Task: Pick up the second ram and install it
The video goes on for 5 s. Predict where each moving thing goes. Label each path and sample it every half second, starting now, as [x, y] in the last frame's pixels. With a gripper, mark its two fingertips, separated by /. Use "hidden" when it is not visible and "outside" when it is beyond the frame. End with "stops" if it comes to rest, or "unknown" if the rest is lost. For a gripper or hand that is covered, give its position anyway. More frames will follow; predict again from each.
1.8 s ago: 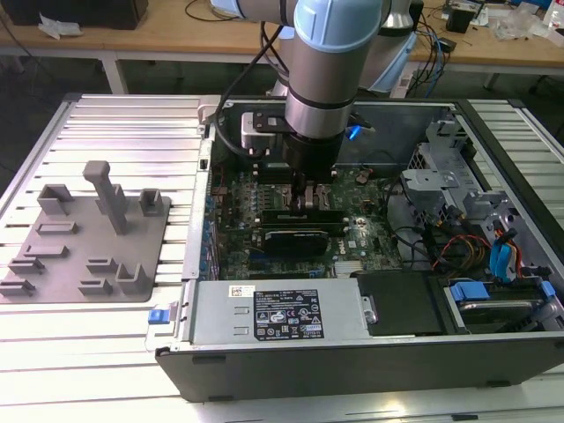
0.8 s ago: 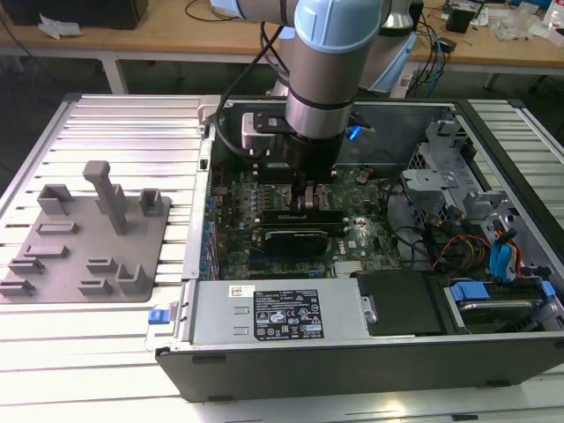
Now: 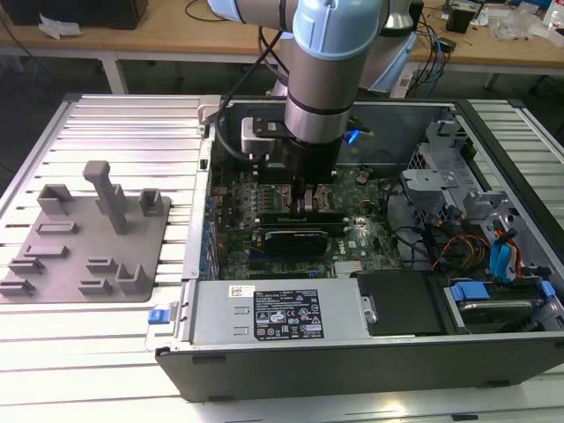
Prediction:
gripper: [290, 227]/[290, 227] [290, 228]/[290, 228] [290, 227]/[290, 229] [290, 224]/[290, 231] [291, 216]/[291, 223] [298, 216]/[299, 223] stops

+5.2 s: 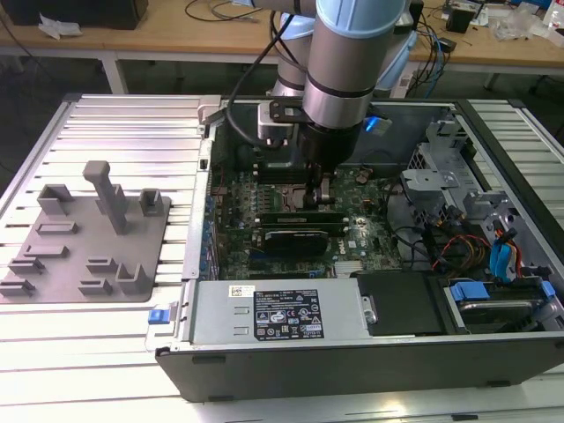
gripper: [303, 219]/[303, 219] [309, 219]/[309, 219] [319, 219]/[319, 219] [328, 222]/[328, 222] [327, 222]/[327, 222] [326, 223]/[326, 223] [326, 223]/[326, 223] [328, 217]/[328, 217] [328, 215]/[328, 215] [322, 215]/[322, 215] [315, 215]/[315, 215]

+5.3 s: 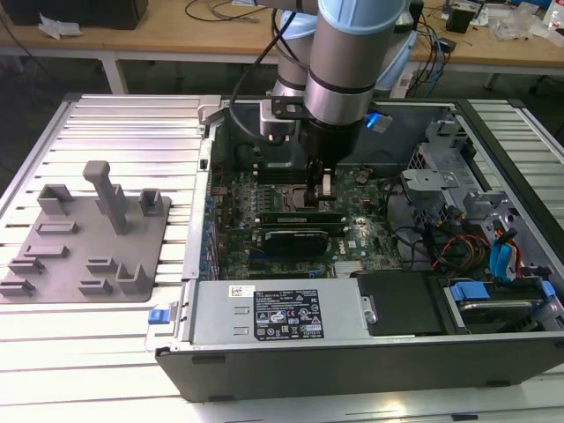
gripper: [308, 215]/[308, 215] [298, 216]/[298, 216] [286, 216]/[286, 216] [283, 218]/[283, 218] [281, 222]/[281, 222] [280, 223]/[280, 223] [280, 225]/[280, 225] [280, 225]/[280, 225] [280, 225]/[280, 225] [281, 216]/[281, 216] [281, 215]/[281, 215]

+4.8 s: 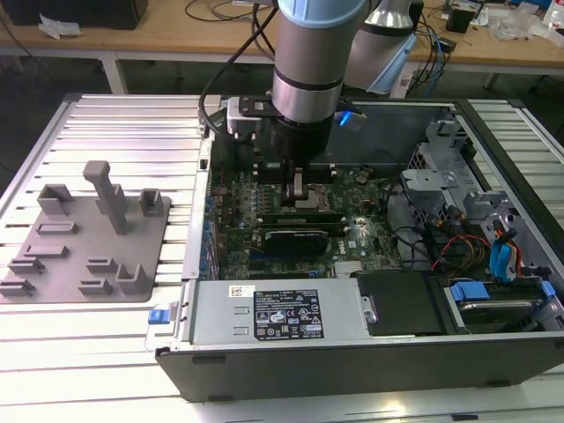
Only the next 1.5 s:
gripper: [281, 215]/[281, 215] [285, 215]/[285, 215] [296, 215]/[296, 215] [302, 215]/[302, 215]

